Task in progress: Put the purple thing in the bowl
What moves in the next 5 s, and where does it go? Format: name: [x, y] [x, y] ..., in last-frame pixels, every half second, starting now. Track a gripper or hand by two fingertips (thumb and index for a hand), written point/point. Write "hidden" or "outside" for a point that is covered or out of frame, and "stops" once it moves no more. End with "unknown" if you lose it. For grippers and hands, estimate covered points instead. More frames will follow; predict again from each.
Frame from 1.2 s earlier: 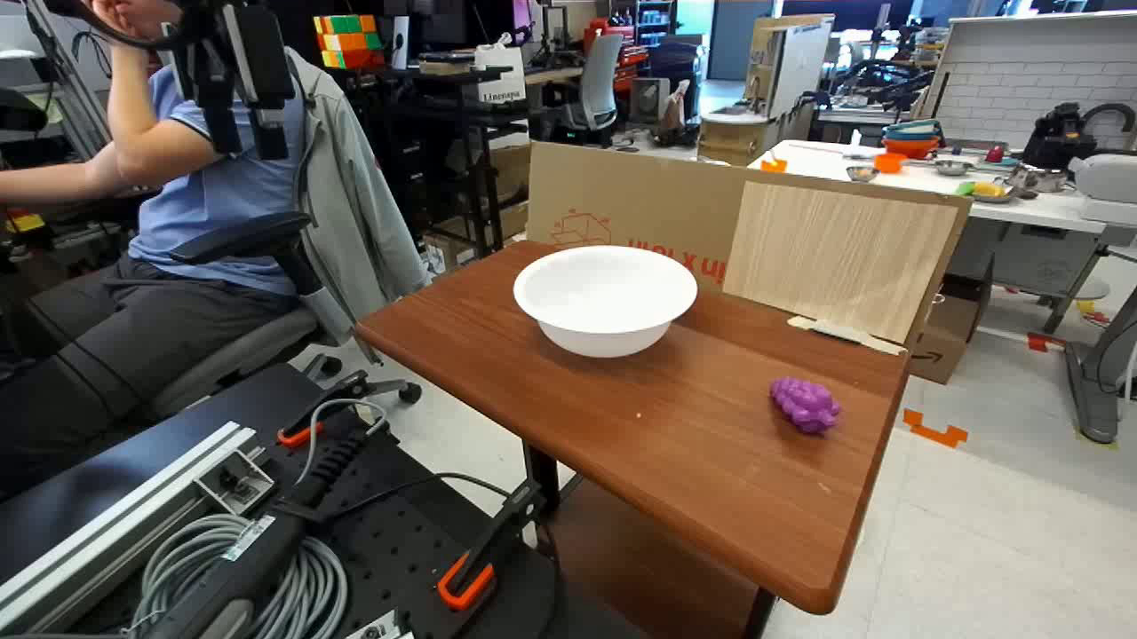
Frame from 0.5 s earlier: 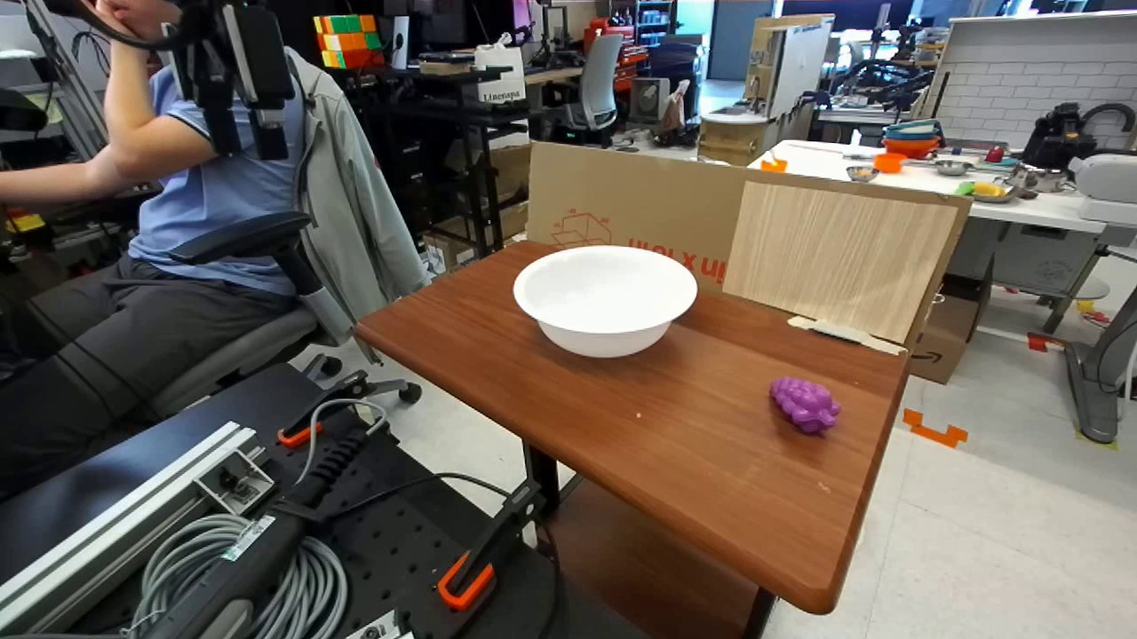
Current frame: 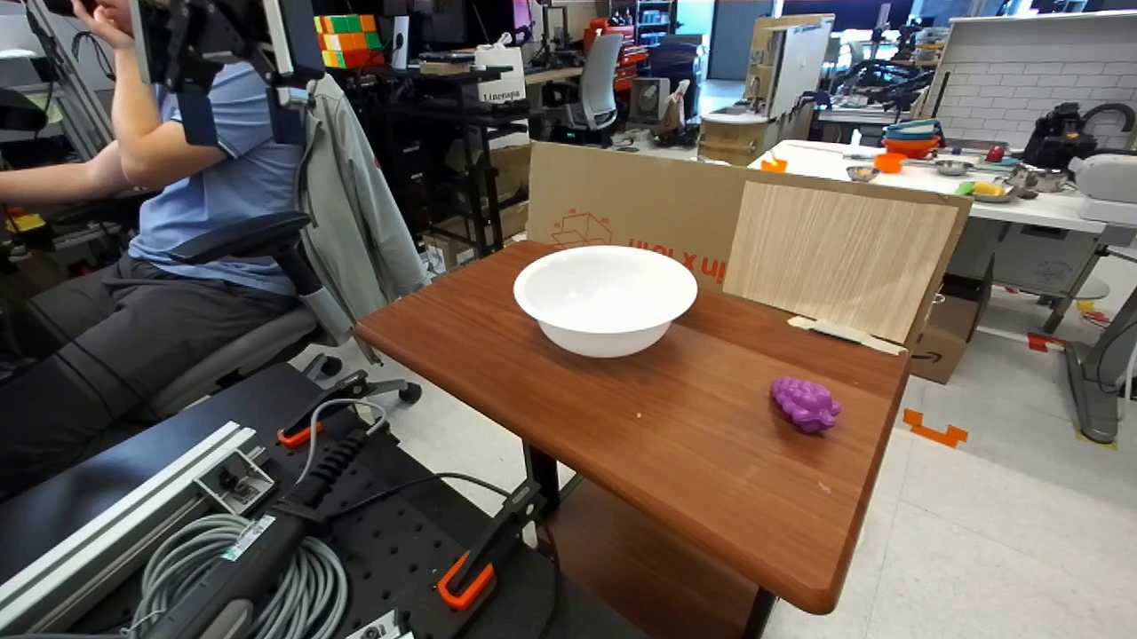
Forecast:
gripper: [287, 142]/[208, 144] [419, 85]/[285, 87] [570, 102]/[442, 102] [669, 158]/[557, 151] [662, 160]/[551, 154] [743, 232]/[620, 230] [850, 319]/[724, 294] [883, 363]/[764, 337] [853, 338]/[755, 309] [841, 355]/[762, 321] [851, 387]/[757, 358]

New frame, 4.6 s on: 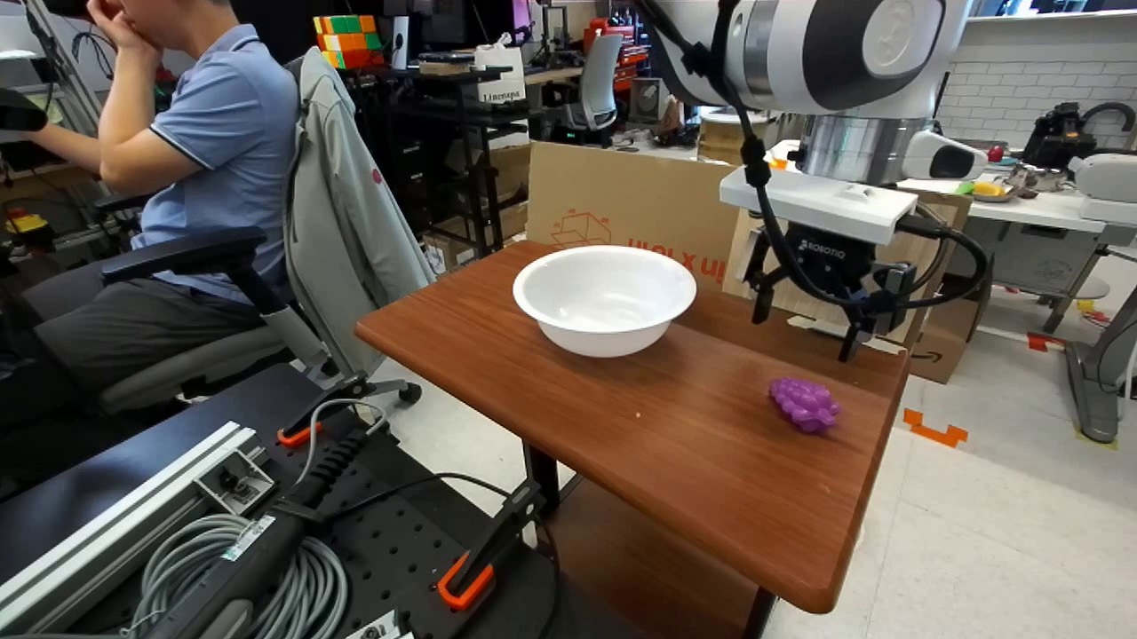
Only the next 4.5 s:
purple toy grapes: [805, 405] [805, 405] [794, 405] [779, 405] [787, 376] [738, 335] [651, 286] [564, 238] [579, 287] [593, 325]
human hand: [124, 23]/[87, 2] [121, 25]/[79, 2] [119, 25]/[76, 2] [121, 25]/[80, 2] [121, 25]/[84, 7] [118, 29]/[83, 15] [114, 36]/[80, 26] [110, 42]/[77, 37] stops
gripper: [843, 359]/[763, 326] [852, 396]/[754, 368] [823, 434]/[741, 410] [780, 443]/[759, 436] [787, 419]/[772, 414] [793, 350]/[781, 348] [679, 256]/[669, 256] [563, 245]/[555, 245] [569, 310]/[561, 309] [603, 302]/[557, 298]

